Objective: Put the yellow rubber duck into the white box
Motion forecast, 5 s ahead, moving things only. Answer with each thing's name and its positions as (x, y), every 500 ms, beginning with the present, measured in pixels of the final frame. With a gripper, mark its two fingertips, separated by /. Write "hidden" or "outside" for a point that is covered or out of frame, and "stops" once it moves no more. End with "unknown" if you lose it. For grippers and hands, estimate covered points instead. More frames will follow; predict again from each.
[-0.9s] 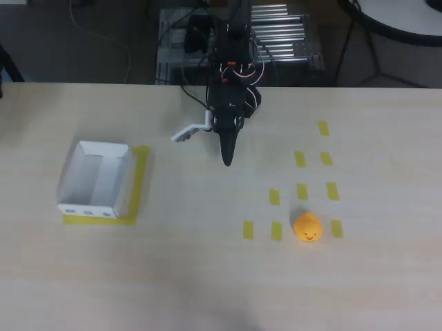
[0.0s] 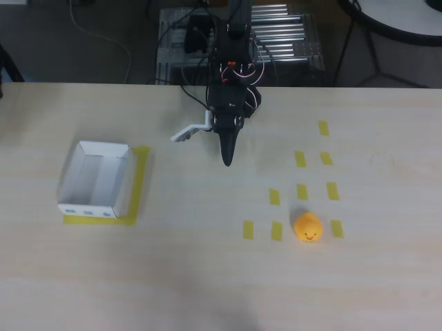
yellow rubber duck: (308, 228) (308, 228) (308, 228) (308, 228) (308, 228) (308, 228) (308, 228) (308, 228) (307, 228) (297, 221) (214, 92)
gripper: (228, 166)/(228, 166) (228, 166)/(228, 166) (228, 166)/(228, 166) (228, 166)/(228, 166) (228, 166)/(228, 166) (227, 166)/(227, 166) (231, 161)/(240, 175) (274, 202)/(306, 233) (284, 208)/(318, 238) (291, 220)/(301, 230) (224, 127)/(223, 123)

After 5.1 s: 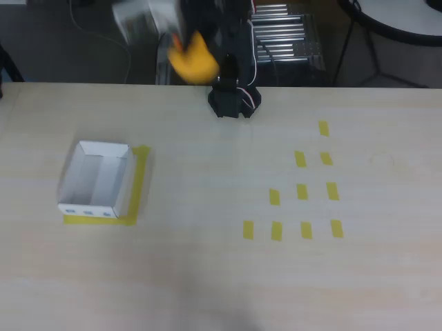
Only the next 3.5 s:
yellow rubber duck: (193, 60) (127, 121) (93, 160) (92, 168) (89, 171) stops
gripper: (184, 70)/(181, 62) (101, 124)/(94, 121) (91, 164)/(84, 165) (91, 166)/(73, 171) (84, 153)/(77, 154) (216, 122)/(216, 122) (228, 164)/(228, 164) (228, 164)/(228, 164)

